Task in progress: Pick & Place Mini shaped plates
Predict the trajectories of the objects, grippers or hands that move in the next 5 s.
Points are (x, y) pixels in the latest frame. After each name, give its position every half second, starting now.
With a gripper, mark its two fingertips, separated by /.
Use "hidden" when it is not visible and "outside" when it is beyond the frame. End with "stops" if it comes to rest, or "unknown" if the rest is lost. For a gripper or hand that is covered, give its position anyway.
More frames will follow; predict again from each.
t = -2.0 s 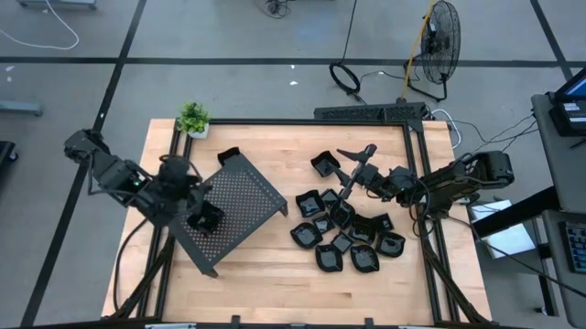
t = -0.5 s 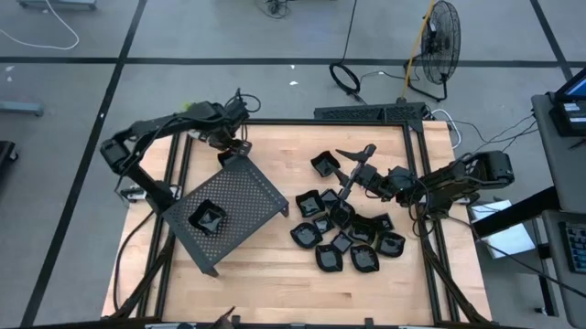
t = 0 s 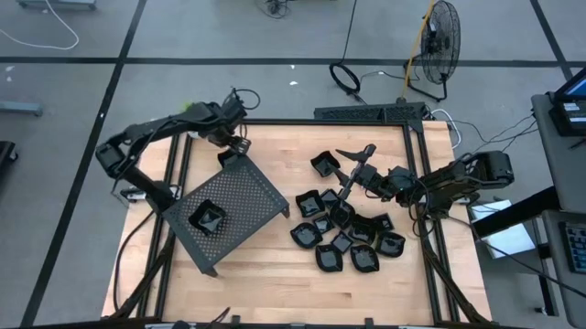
robot's left gripper: (226, 143)/(236, 148) (216, 129)/(217, 129) (209, 123)/(209, 123) (210, 134)/(212, 135) (206, 152)/(208, 153) (206, 159)/(208, 159) (215, 162)/(217, 162) (223, 159)/(224, 159) (216, 160)/(225, 161) (218, 154)/(226, 155) (220, 156)/(229, 157)
robot's right gripper: (328, 162)/(335, 150) (328, 157)/(335, 146) (275, 135)/(276, 126) (267, 147)/(269, 136) (286, 168)/(287, 162) (285, 176)/(285, 176) stops

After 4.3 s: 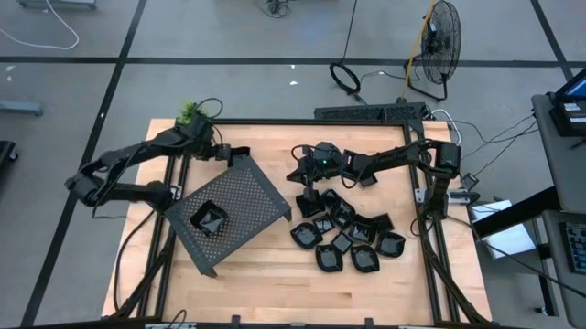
black square flared bowl: (238, 158) (240, 158) (242, 157) (243, 157) (243, 154) (243, 152) (227, 147) (202, 175) (201, 195) (205, 207) (209, 216)
robot's left gripper: (216, 154)/(225, 154) (220, 157)/(228, 157) (228, 154)/(236, 155) (229, 158)/(237, 159) (232, 157)/(237, 158) (235, 154)/(236, 154) (216, 141)/(216, 141) (191, 170)/(191, 170) (196, 190)/(196, 190) (198, 201)/(198, 201) (200, 211)/(201, 212)

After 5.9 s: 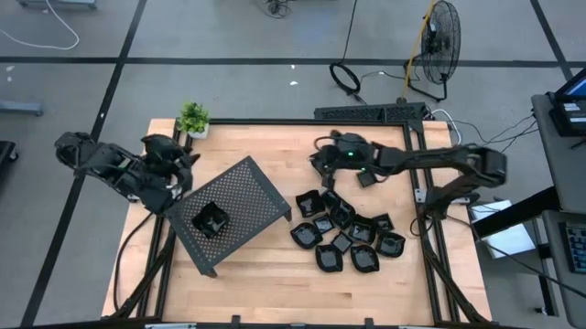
black square flared bowl: (325, 164) (325, 164) (325, 164) (325, 164) (325, 164) (325, 165) (324, 165) (313, 167) (301, 168) stops
robot's left gripper: (195, 149)/(201, 155) (203, 165)/(208, 171) (202, 159)/(208, 165) (202, 159)/(208, 165) (202, 160)/(208, 165) (202, 160)/(208, 165) (202, 159)/(208, 165) (219, 160)/(223, 168) (271, 158)/(281, 171) (289, 154)/(298, 165) (289, 156)/(295, 164)
robot's right gripper: (311, 158)/(312, 155) (331, 151)/(339, 140) (331, 159)/(337, 151) (332, 162)/(337, 155) (329, 164)/(333, 158) (328, 160)/(331, 156) (332, 161)/(332, 161) (320, 146)/(320, 146) (311, 159)/(311, 159) (310, 161)/(310, 161) (309, 166)/(309, 166)

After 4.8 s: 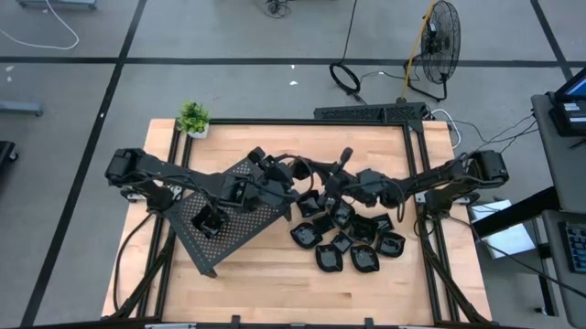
black square flared bowl: (300, 169) (299, 173) (261, 186) (223, 198) (212, 209) (213, 220) stops
robot's left gripper: (287, 153)/(295, 163) (291, 159)/(294, 162) (271, 148)/(271, 149) (220, 196)/(221, 196) (203, 206)/(203, 206) (200, 211)/(205, 214) (218, 175)/(225, 185) (250, 182)/(252, 193) (249, 160)/(254, 169) (247, 155)/(253, 163) (247, 155)/(252, 163)
robot's right gripper: (310, 163)/(310, 163) (309, 166)/(309, 166) (306, 175)/(312, 163) (306, 177)/(313, 163) (306, 177)/(312, 164) (306, 177)/(312, 164) (322, 173)/(329, 160) (344, 197)/(347, 185) (363, 218)/(366, 207) (362, 224)/(364, 214) (364, 222)/(365, 215)

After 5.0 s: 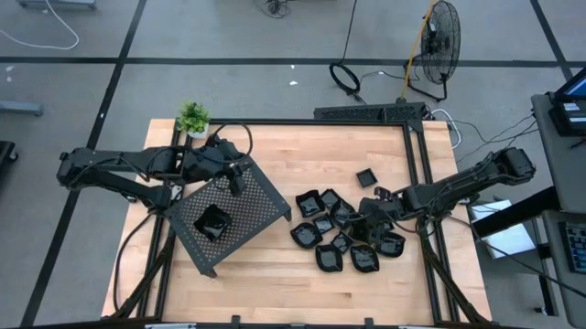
black square flared bowl: (362, 229) (356, 227) (346, 213) (326, 168) (320, 164) (320, 164) (320, 165) (318, 166) (299, 152) (243, 179) (223, 201)
robot's left gripper: (247, 155)/(252, 163) (247, 154)/(252, 163) (247, 154)/(253, 163) (279, 156)/(284, 165) (308, 159)/(313, 169) (312, 155)/(316, 164) (310, 152)/(315, 162) (310, 156)/(311, 158) (293, 141)/(293, 141) (230, 177)/(231, 177) (204, 212)/(204, 212)
robot's right gripper: (364, 222)/(365, 215) (365, 221)/(365, 221) (352, 202)/(352, 202) (338, 159)/(338, 159) (331, 158)/(331, 158) (331, 159)/(331, 159) (328, 162)/(328, 162) (328, 163)/(328, 163) (319, 183)/(323, 171) stops

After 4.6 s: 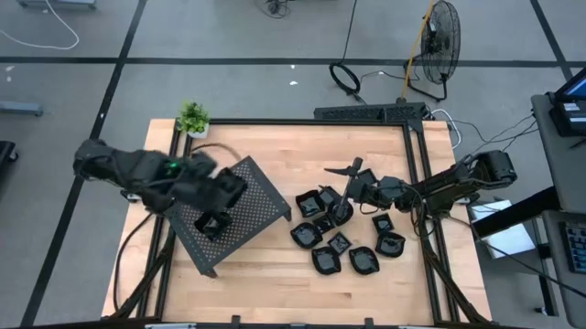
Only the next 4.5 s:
black square flared bowl: (230, 186) (221, 205) (214, 219) stops
black square flared bowl: (309, 203) (309, 203) (309, 203) (309, 203) (309, 203) (310, 203) (311, 204) (312, 207) (316, 207) (308, 185)
robot's left gripper: (218, 183)/(218, 183) (201, 215)/(202, 215) (198, 218)/(199, 219) (196, 215)/(203, 221) (208, 187)/(220, 198) (211, 177)/(224, 185) (211, 176)/(224, 185) (211, 176)/(224, 185) (211, 176)/(224, 184) (236, 170)/(248, 181)
robot's right gripper: (319, 184)/(324, 169) (319, 183)/(324, 169) (319, 183)/(324, 169) (319, 183)/(324, 170) (323, 198)/(327, 186) (318, 202)/(323, 192) (319, 206)/(323, 196) (318, 204)/(321, 198) (319, 196)/(319, 196) (316, 168)/(316, 168)

